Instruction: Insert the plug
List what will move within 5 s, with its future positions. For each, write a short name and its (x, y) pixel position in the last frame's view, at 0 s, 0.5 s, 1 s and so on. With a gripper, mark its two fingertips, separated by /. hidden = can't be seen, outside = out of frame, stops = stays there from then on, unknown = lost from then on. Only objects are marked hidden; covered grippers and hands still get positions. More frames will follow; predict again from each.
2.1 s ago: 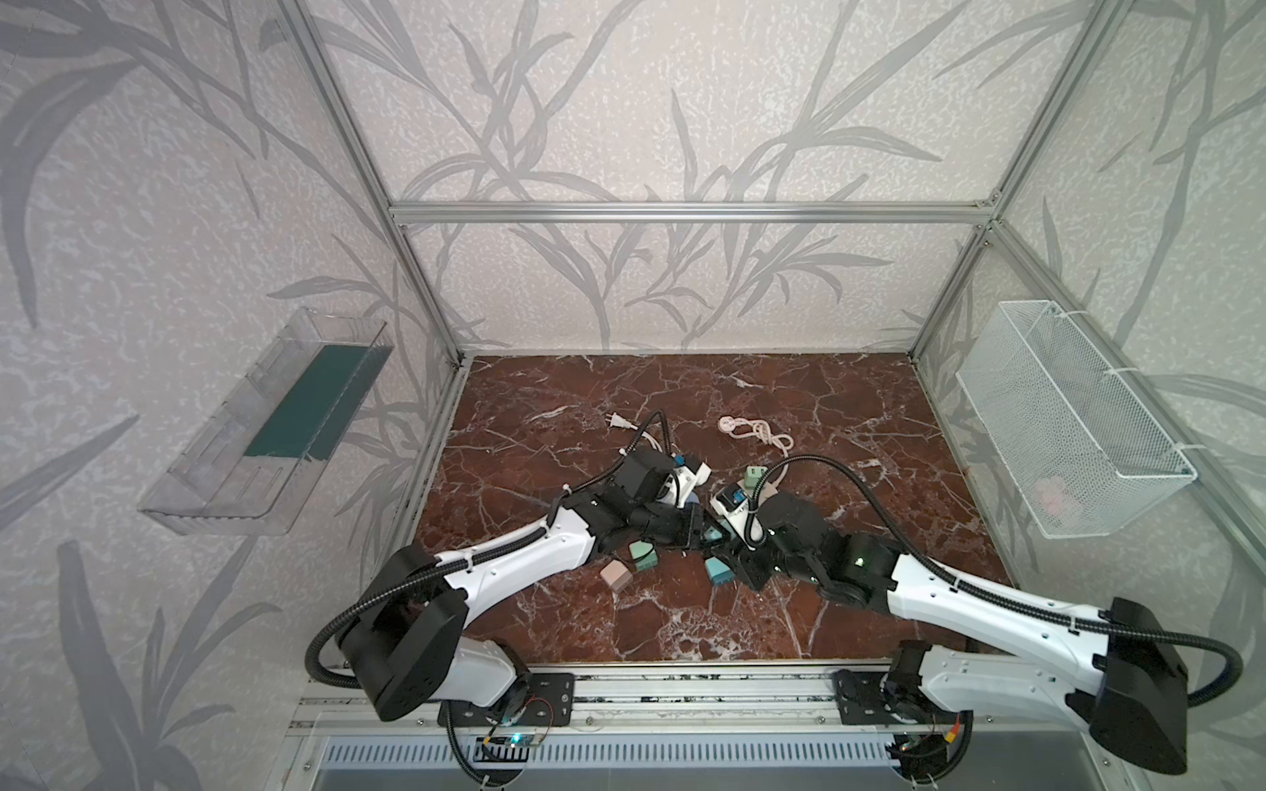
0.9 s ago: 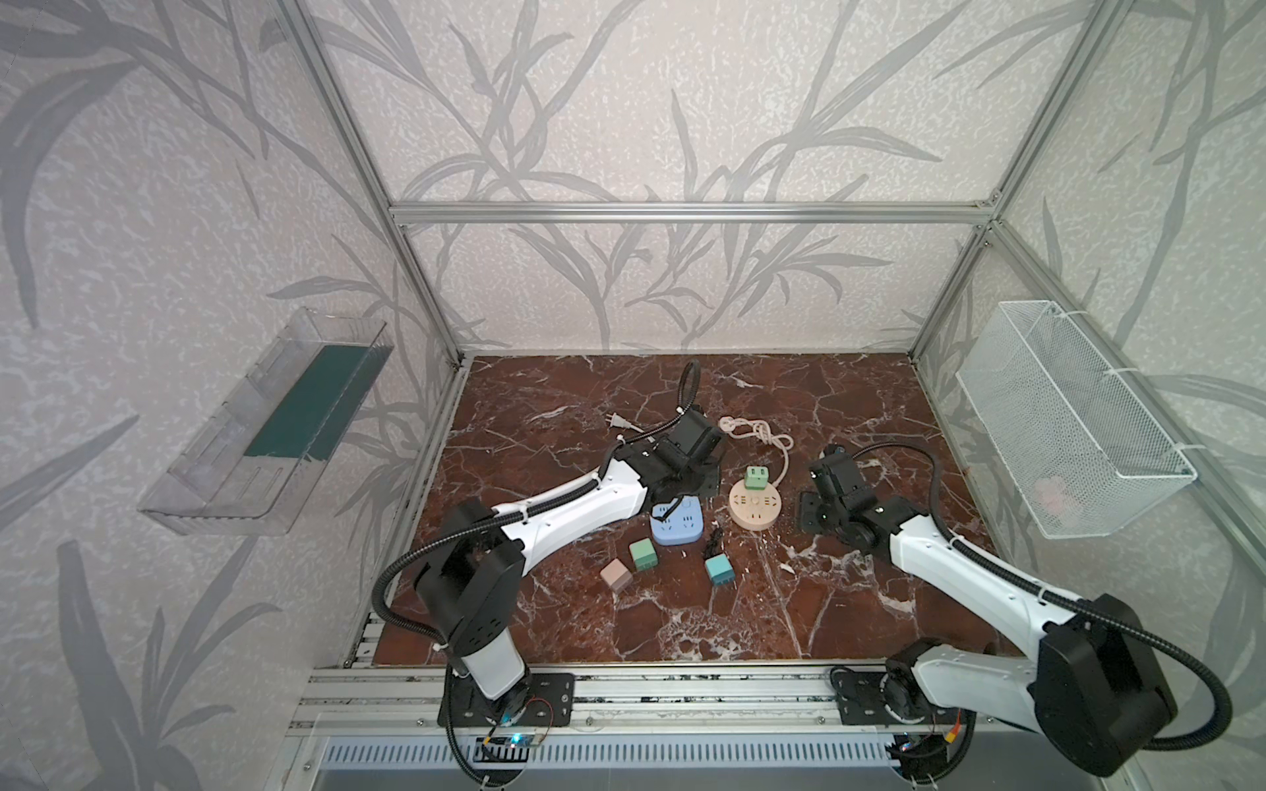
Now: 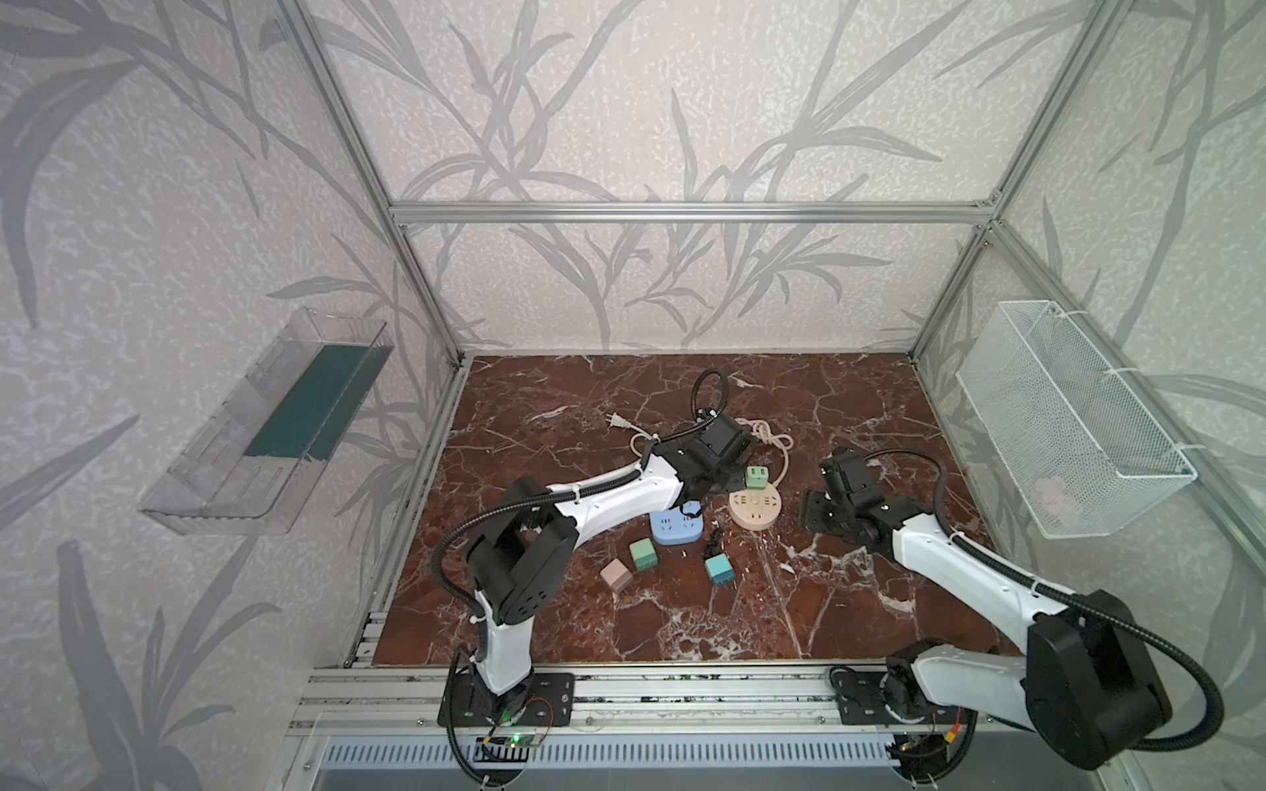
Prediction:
robot's left gripper: (723, 475)/(733, 473) (728, 480)/(739, 478) (734, 487)/(744, 486) stops

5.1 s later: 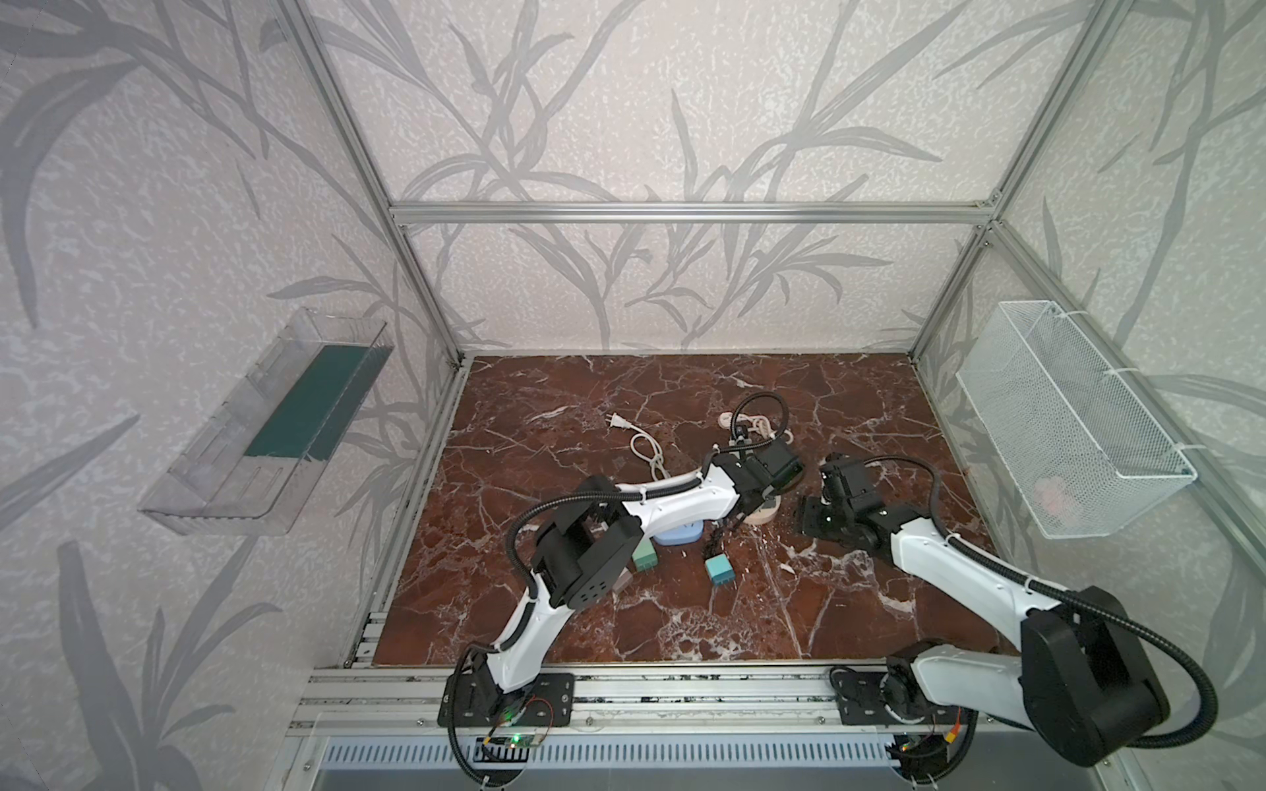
robot's left gripper: (736, 489)/(746, 488) (735, 490)/(745, 490) (735, 493)/(745, 493) (735, 492)/(746, 493) (733, 488)/(743, 490) (720, 479)/(746, 486) (703, 458)/(737, 466) (663, 507)/(694, 508) stops
robot's right gripper: (794, 514)/(823, 521) (795, 512)/(824, 519) (796, 510)/(825, 516) (797, 511)/(827, 518) (798, 500)/(827, 507) (800, 494)/(829, 501) (797, 500)/(827, 506) (740, 562)/(771, 549) (717, 572)/(746, 557) (708, 578)/(735, 562) (700, 577)/(725, 562)

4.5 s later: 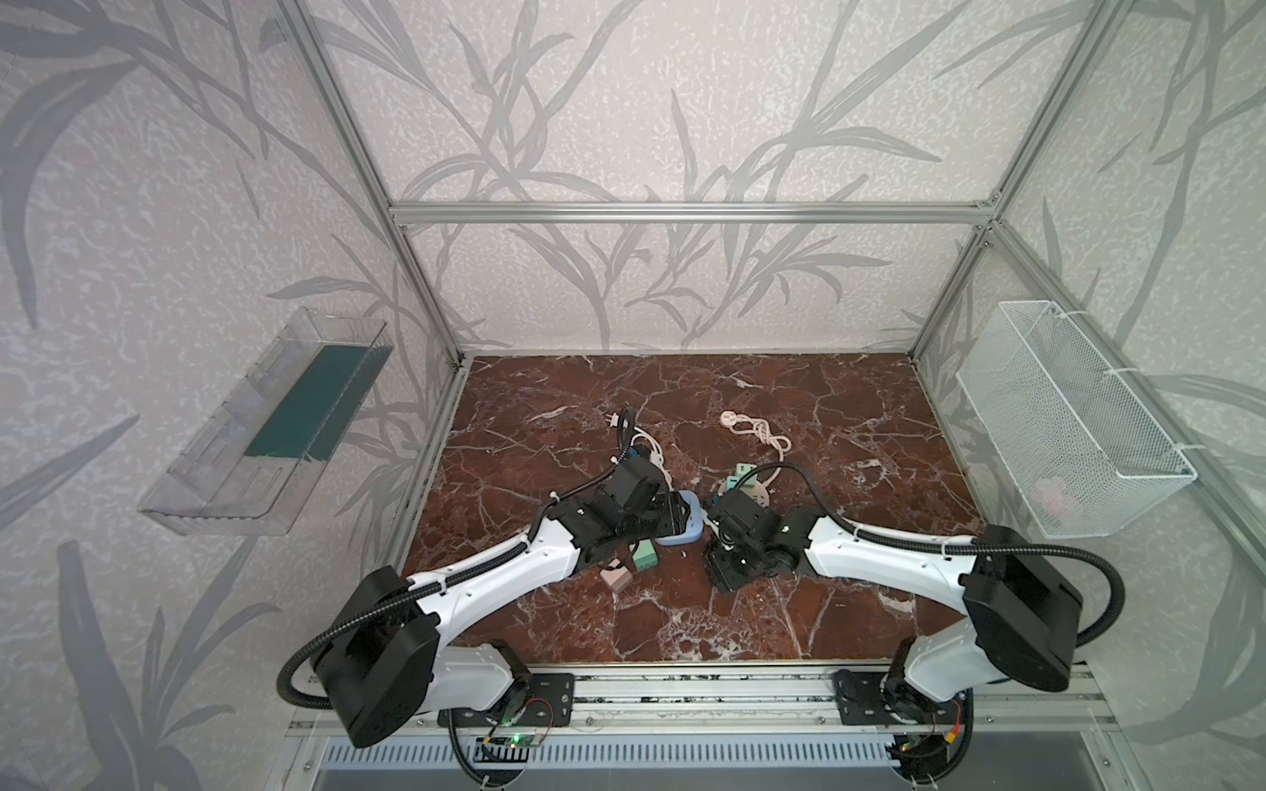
teal plug: hidden hidden hidden hidden (757, 494) (747, 470) (741, 447) (736, 432) (729, 430) (719, 434) (716, 437)
robot's left gripper: (660, 514)/(688, 510) (660, 515)/(687, 511) (657, 516)/(686, 512) (658, 517)/(685, 512) (687, 503)/(700, 492) (742, 484)/(743, 468) (712, 488)/(726, 482) (694, 486)/(707, 478) (703, 448)/(711, 443) stops
robot's right gripper: (708, 578)/(735, 562) (700, 577)/(725, 562) (699, 574)/(723, 559) (707, 567)/(724, 558) (745, 482)/(760, 478) (739, 450)/(751, 451) (748, 422)/(756, 426) (736, 409)/(736, 417) (729, 413)/(728, 421) (718, 419)/(716, 426) (713, 423)/(711, 430)

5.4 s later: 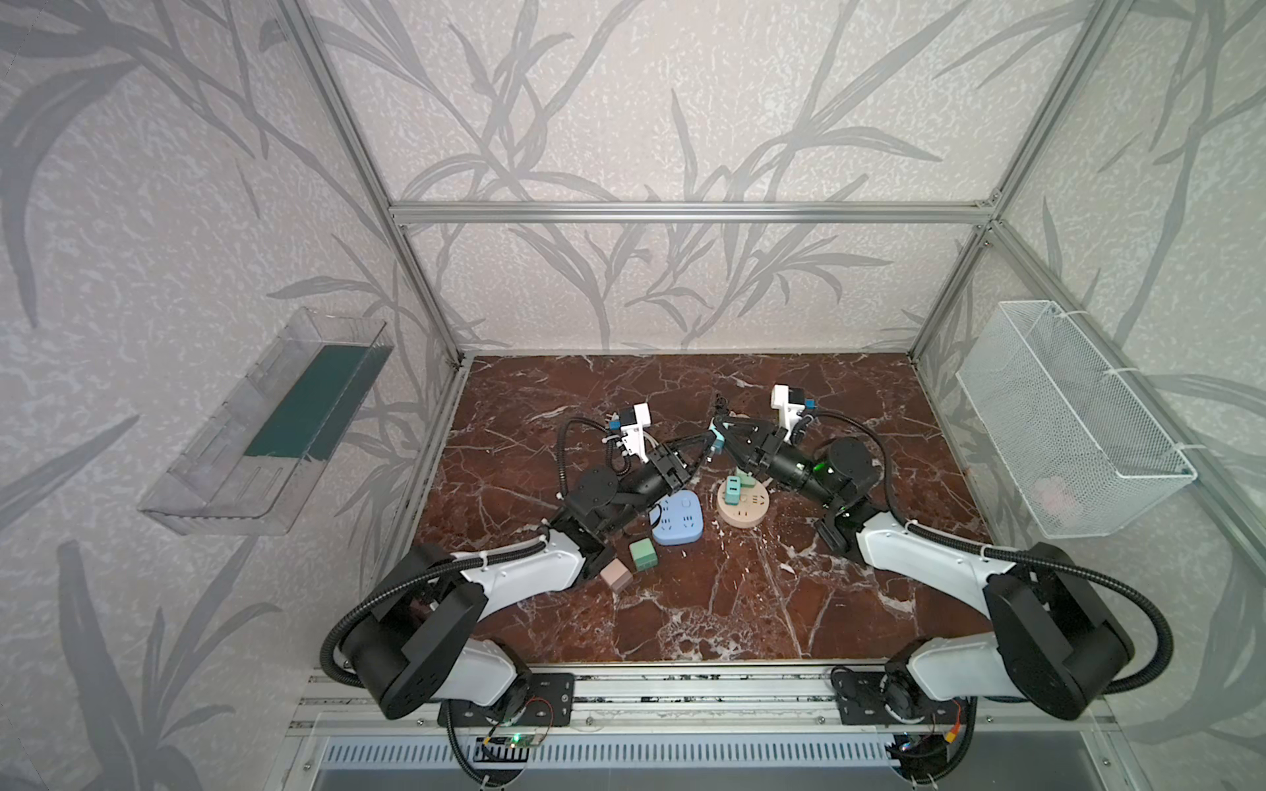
teal plug: (718, 437) (718, 439) (701, 471) (694, 493) (695, 499) (696, 501) (696, 502) (694, 502) (709, 497) (751, 483) (783, 488)
robot's left gripper: (712, 441)/(715, 437) (706, 444)/(711, 440) (681, 469)/(694, 476) (685, 495)/(698, 505) (685, 497)/(699, 508) (685, 498)/(699, 509) (685, 500)/(699, 511) (683, 498)/(697, 509) (678, 497)/(694, 508) (631, 455)/(665, 455) (635, 470)/(663, 467)
robot's right gripper: (713, 421)/(711, 429) (708, 427)/(711, 441) (763, 423)/(770, 438) (748, 467)/(756, 486) (723, 490)/(735, 507) (702, 492)/(714, 508) (694, 490)/(703, 501) (687, 491)/(696, 502) (688, 494)/(694, 502) (747, 473)/(756, 477) (784, 480)/(796, 483)

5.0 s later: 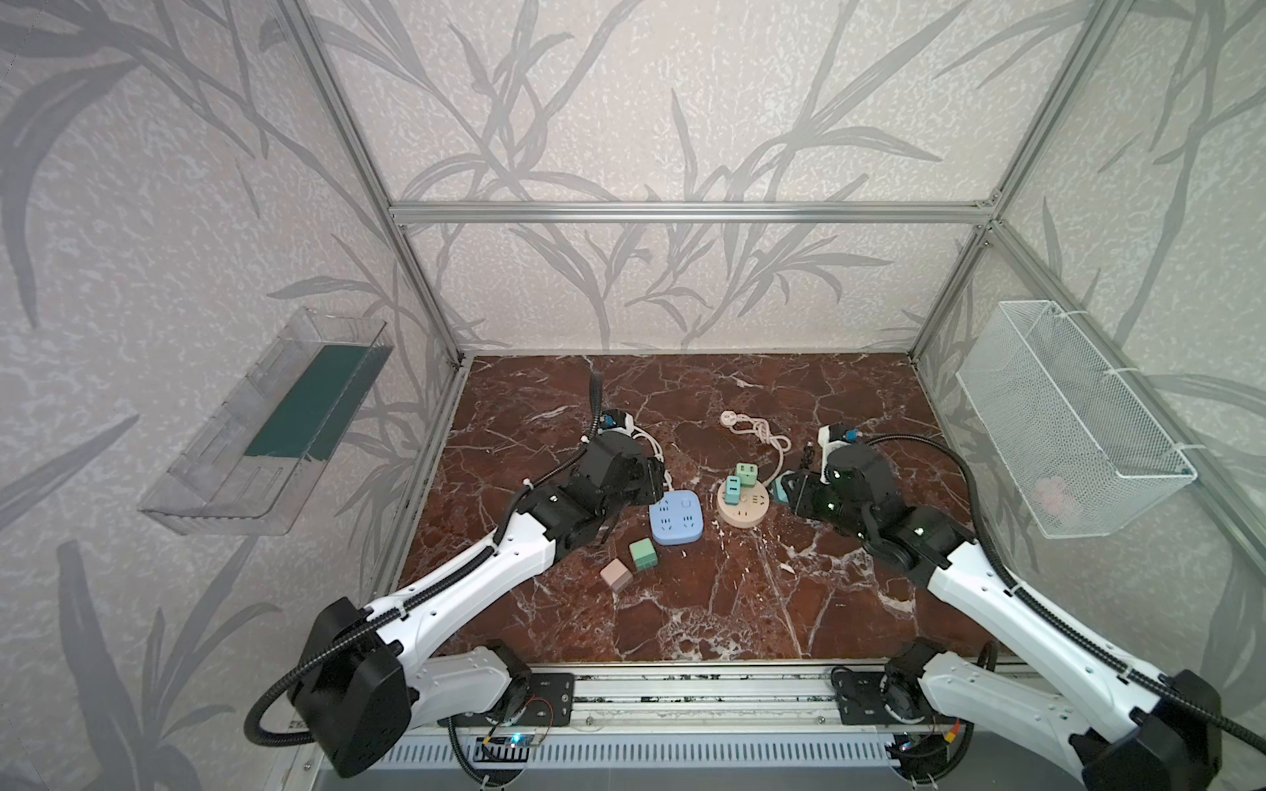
robot's right gripper: (784, 480)/(796, 483) (771, 487)/(785, 488) (764, 481)/(777, 482) stops

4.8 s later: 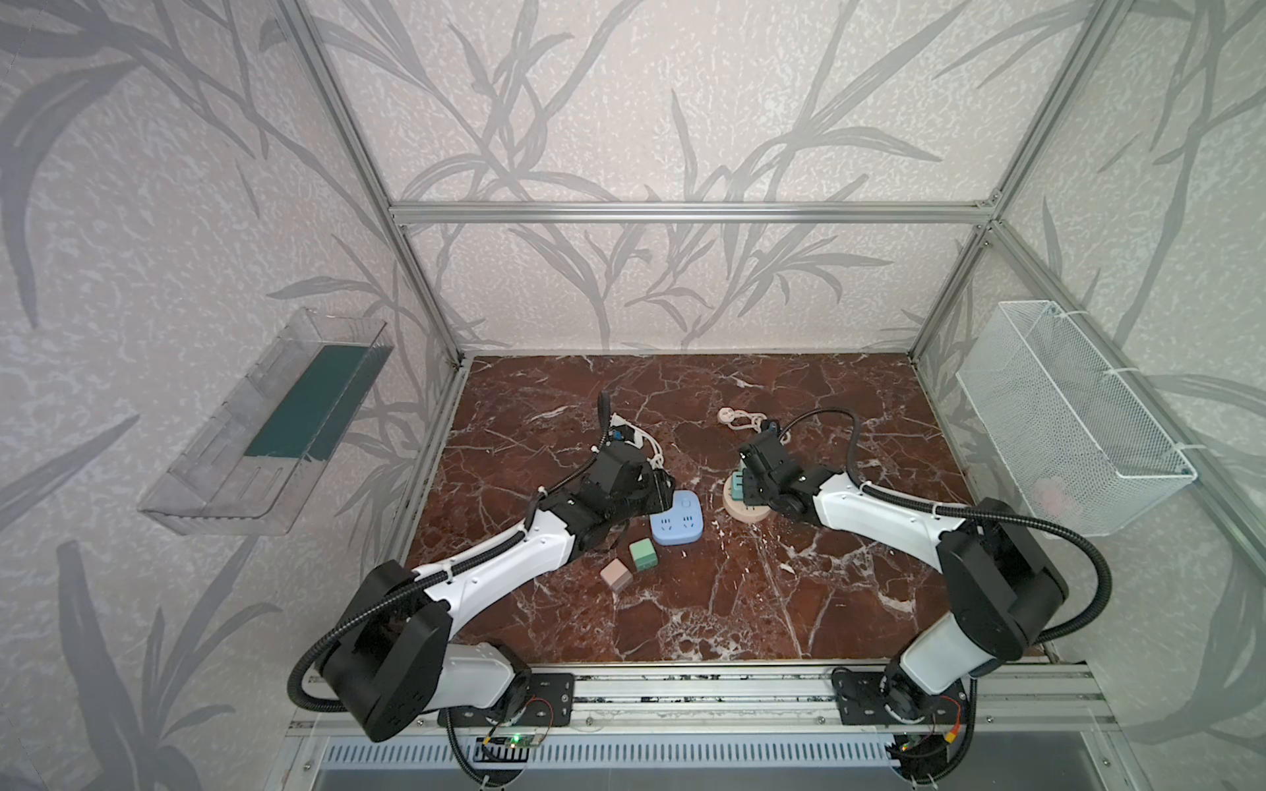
robot's left gripper: (648, 486)/(673, 482) (646, 486)/(671, 481) (649, 487)/(674, 482) (644, 486)/(669, 482) (643, 484)/(668, 479) (638, 480)/(664, 475) (634, 481)/(664, 476) (626, 481)/(659, 476) (610, 513)/(635, 508) (610, 545)/(638, 539) (616, 557)/(646, 551)
robot's right gripper: (756, 481)/(769, 481) (756, 484)/(769, 484) (753, 483)/(765, 483) (748, 482)/(761, 481) (745, 475)/(758, 475) (761, 489)/(774, 489) (765, 507)/(792, 506) (768, 491)/(793, 492) (723, 518)/(743, 516) (715, 525)/(734, 522) (712, 526)/(731, 523)

